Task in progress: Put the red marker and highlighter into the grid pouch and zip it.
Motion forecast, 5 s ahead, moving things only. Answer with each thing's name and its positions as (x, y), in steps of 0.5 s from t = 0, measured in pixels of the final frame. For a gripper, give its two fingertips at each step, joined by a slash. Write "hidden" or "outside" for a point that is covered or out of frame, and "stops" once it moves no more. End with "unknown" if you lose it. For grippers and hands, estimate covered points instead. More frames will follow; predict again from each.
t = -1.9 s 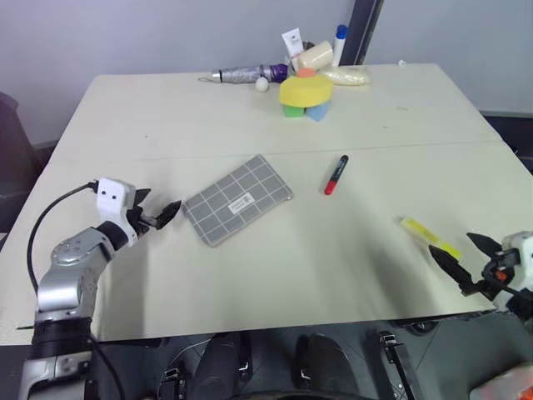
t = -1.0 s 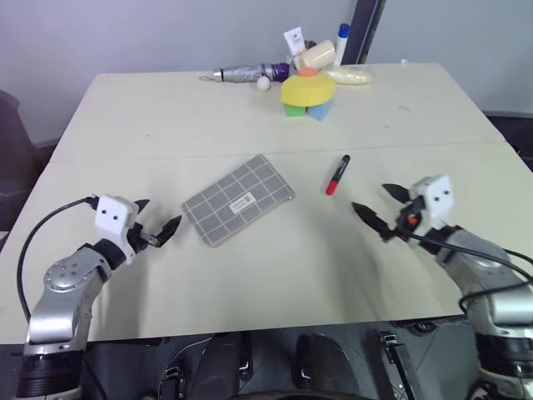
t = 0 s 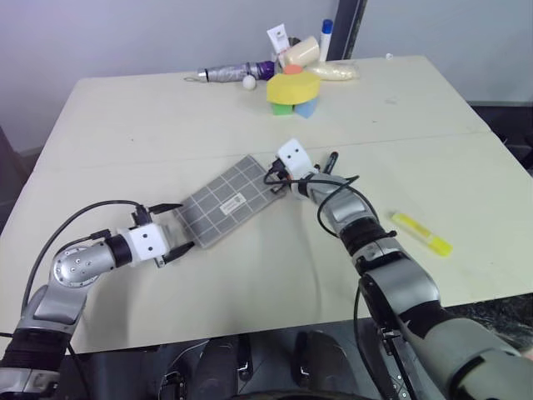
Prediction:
gray grid pouch: (228, 202) (221, 209) (219, 208) (233, 199) (262, 181) (272, 175) (278, 174) (291, 171) (288, 157) (261, 150) (259, 152)
left gripper: (183, 205)/(196, 242) (197, 207)/(197, 253) (206, 228)/(204, 246) (221, 223)/(220, 229) (244, 195)/(248, 198) (251, 190)/(257, 192) (261, 193)/(265, 195) (261, 188)/(264, 193) (261, 177)/(265, 181) (239, 169)/(243, 173) (239, 172)/(243, 176)
right gripper: (270, 172)/(277, 167) (259, 179)/(267, 173) (273, 168)/(282, 163) (295, 158)/(309, 150) (305, 171)/(329, 153) (313, 165)/(321, 159) (285, 181)/(289, 177) (256, 207)/(261, 200) (254, 217)/(261, 199) (304, 193)/(319, 178) (329, 173)/(338, 169)

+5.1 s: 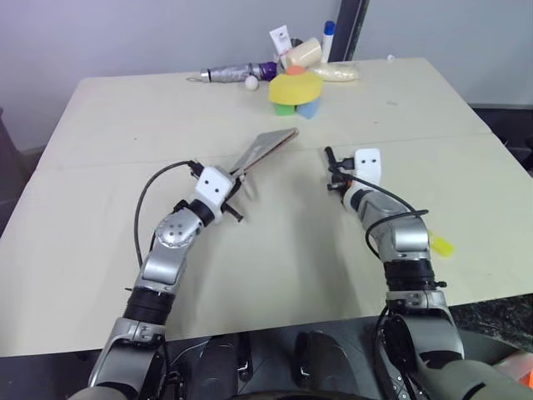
gray grid pouch: (260, 152) (269, 158) (279, 164) (279, 168) (279, 174) (286, 185) (295, 203) (310, 199) (316, 192) stops
red and black marker: (335, 167) (334, 169) (334, 172) (331, 178) (334, 182) (335, 190) (315, 214) (325, 202) hidden hidden hidden
yellow highlighter: (424, 235) (425, 235) (426, 236) (426, 236) (426, 236) (426, 236) (427, 236) (431, 238) (431, 237) (411, 226) (385, 214)
left gripper: (241, 173)/(245, 177) (249, 177)/(254, 180) (257, 182)/(262, 184) (259, 188)/(264, 192) (259, 194)/(264, 198) (265, 201)/(269, 206) (274, 216)/(276, 223) (280, 211)/(285, 217) (288, 202)/(295, 208) (286, 203)/(291, 209) (285, 201)/(290, 208)
right gripper: (331, 170)/(339, 168) (335, 176)/(342, 171) (338, 182)/(345, 174) (338, 188)/(344, 178) (339, 191)/(345, 181) (339, 197)/(344, 187) (323, 220)/(329, 207) (352, 218)/(372, 182) (421, 244)/(451, 236) (412, 242)/(423, 235) (387, 231)/(399, 220)

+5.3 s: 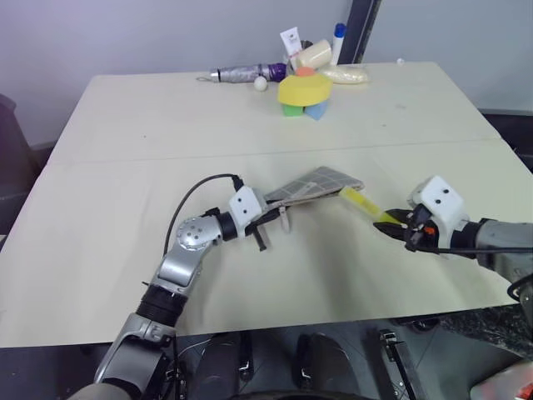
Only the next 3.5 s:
gray grid pouch: (313, 188) (316, 196) (316, 213) (323, 204) (332, 182) (333, 170) (329, 180) (327, 196)
yellow highlighter: (369, 208) (362, 216) (341, 231) (333, 211) hidden hidden hidden hidden
left gripper: (285, 200)/(290, 207) (289, 207)/(292, 215) (300, 226)/(298, 234) (300, 213)/(302, 219) (305, 191)/(310, 195) (307, 182)/(312, 186) (296, 189)/(302, 193) (277, 189)/(291, 208)
right gripper: (372, 223)/(384, 212) (364, 229)/(373, 216) (345, 241)/(351, 226) (349, 218)/(363, 186) (318, 209)/(340, 179) (310, 197)/(323, 186) (366, 182)/(374, 177) (380, 197)/(398, 180)

